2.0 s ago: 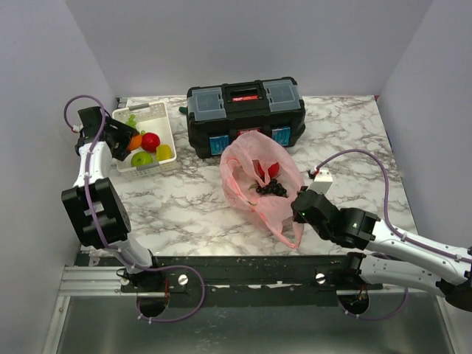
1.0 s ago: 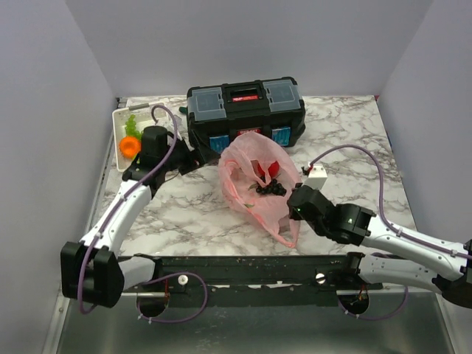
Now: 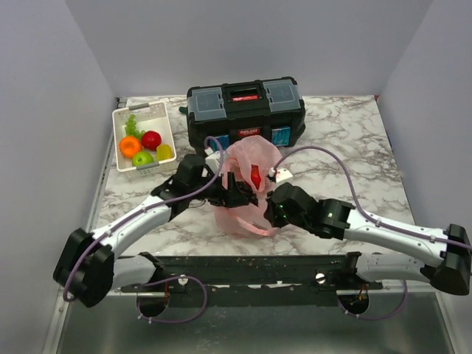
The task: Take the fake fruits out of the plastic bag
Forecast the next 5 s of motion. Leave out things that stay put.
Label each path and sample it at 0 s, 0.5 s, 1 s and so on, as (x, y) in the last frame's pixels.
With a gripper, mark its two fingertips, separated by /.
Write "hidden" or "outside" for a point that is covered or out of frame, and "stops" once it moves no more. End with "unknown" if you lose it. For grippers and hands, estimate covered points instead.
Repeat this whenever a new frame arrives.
pink plastic bag: (248, 186) (266, 185) (277, 201) (274, 201) (273, 200) (273, 198) stops
dark grape bunch: (246, 192) (267, 187) (274, 188) hidden hidden hidden hidden (277, 181) (273, 186) (267, 187) (244, 179)
red fake apple: (256, 175) (265, 172) (270, 177) hidden hidden hidden hidden hidden hidden hidden hidden
robot's left gripper: (236, 199)/(249, 202) (273, 207)/(285, 210) (267, 216)/(279, 219) (272, 192)/(283, 200) (264, 190)/(276, 198) (261, 187)/(277, 198) (264, 191)/(269, 195) (268, 185)/(271, 187) (267, 195)/(270, 197) (265, 199)/(267, 201) (239, 187)/(241, 189)
robot's right gripper: (265, 214)/(265, 214) (298, 172)/(298, 172) (304, 219)/(304, 219) (302, 219)/(302, 219) (304, 216)/(304, 216) (302, 214)/(302, 214) (302, 214)/(302, 214) stops

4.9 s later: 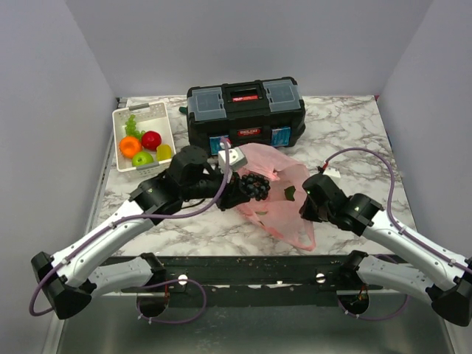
dark grape bunch: (255, 186) (197, 150) hidden hidden hidden (154, 118) stops
robot's left gripper: (249, 196)/(251, 199) (199, 162)/(202, 164) (178, 153)/(181, 154) (148, 124)/(150, 122) (146, 101)/(148, 99) (155, 113)/(160, 108) (159, 131)/(168, 119) (210, 161)/(221, 157) (249, 199)/(259, 206) (268, 191)/(279, 197) (272, 177)/(282, 181)

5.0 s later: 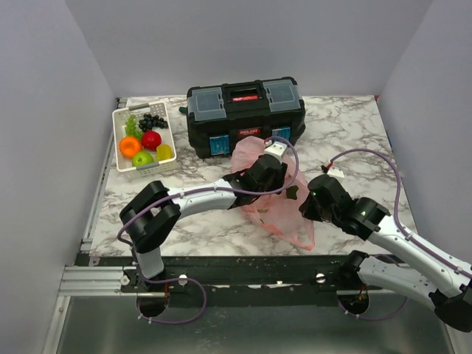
robot's left gripper: (272, 177)/(282, 181) (257, 189)/(263, 192) (252, 188)/(263, 193) (260, 171)/(273, 174) (261, 170)/(275, 174) (267, 174)/(281, 183) (241, 176)/(257, 183) (252, 173)/(271, 176) (261, 182)/(276, 169) (260, 169)/(266, 164) (268, 162)/(268, 162)
robot's right gripper: (301, 208)/(301, 208) (301, 208)/(301, 208) (301, 208)/(301, 208) (301, 208)/(301, 208) (299, 210)/(299, 210) (292, 185)/(308, 187) (260, 181)/(269, 179) (282, 187)/(282, 187) (287, 188)/(287, 188) (286, 188)/(286, 188) (285, 191)/(285, 191)

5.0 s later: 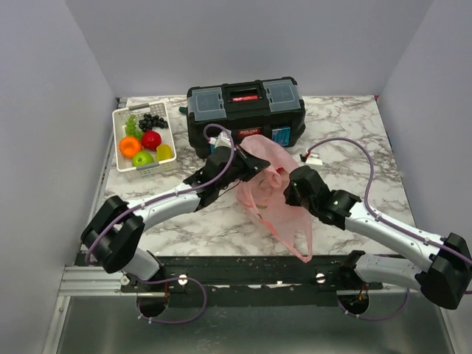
pink plastic bag: (274, 192) (277, 194) (279, 194) (281, 190) (281, 186) (277, 181) (274, 178) (275, 178) (277, 179) (283, 188) (291, 188)
red fake apple: (277, 169) (269, 170) (265, 171) (265, 173) hidden hidden hidden (262, 175) (269, 177) (280, 173) (289, 155)
robot's left gripper: (268, 162)/(268, 162) (267, 179)/(267, 179) (268, 174)/(268, 174) (269, 178)/(269, 178) (267, 181)/(267, 181) (264, 181)/(264, 181) (264, 182)/(264, 182) (261, 187)/(261, 187) (257, 166)/(257, 166) (254, 176)/(260, 173) (249, 165)/(259, 169)
robot's right gripper: (285, 191)/(285, 191) (273, 184)/(274, 184) (269, 176)/(276, 179) (259, 169)/(274, 176) (256, 166)/(271, 175) (254, 158)/(268, 167) (253, 152)/(265, 161) (256, 158)/(263, 163) (267, 178)/(277, 181) (280, 172)/(290, 173) (289, 154)/(300, 156)

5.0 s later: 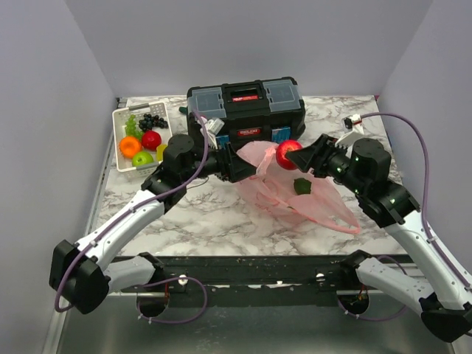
pink plastic bag: (291, 188) (280, 192) stops
red fake apple: (289, 155) (303, 145) (263, 157) (240, 167) (234, 169) (221, 163) (185, 148) hidden (152, 118) (154, 121) (158, 123)
robot's left gripper: (249, 165)/(258, 169) (234, 165)/(248, 172) (231, 158)/(248, 182) (227, 155)/(243, 181) (229, 158)/(242, 179) (218, 155)/(234, 174) (163, 143)/(185, 145) (150, 132)/(164, 120) (144, 114)/(155, 101) (140, 131)/(150, 111) (144, 120)/(154, 99)
robot's right gripper: (290, 154)/(300, 156) (304, 144)/(317, 146) (260, 155)/(268, 157) (243, 168)/(246, 169) (238, 169)/(240, 170) (240, 167)/(251, 170) (272, 158)/(289, 162) (288, 167)/(305, 171) (317, 171)/(333, 177) (320, 172)/(337, 179) (325, 168)/(343, 175)

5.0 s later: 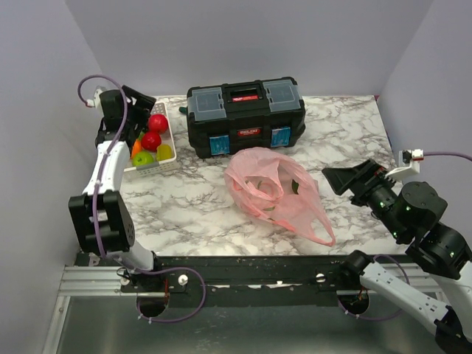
pink plastic bag: (277, 193) (277, 193) (277, 193) (276, 194) (275, 194) (266, 189) (256, 188) (263, 207) (264, 208) (267, 203) (274, 198)
robot's left gripper: (144, 121)/(154, 99) (165, 91)/(188, 92) (188, 105)/(209, 118) (281, 192)/(291, 212) (298, 204)/(309, 217) (266, 195)/(279, 200) (248, 195)/(261, 200) (265, 193)/(279, 202) (272, 199)/(281, 206) (271, 197)/(285, 206) (283, 198)/(301, 208)
robot's right gripper: (324, 168)/(342, 176) (344, 152)/(368, 160) (332, 154)/(358, 163) (299, 194)/(324, 202) (314, 208)/(314, 208) (284, 202)/(284, 202) (263, 199)/(263, 199) (286, 235)/(286, 235) (294, 228)/(294, 228) stops

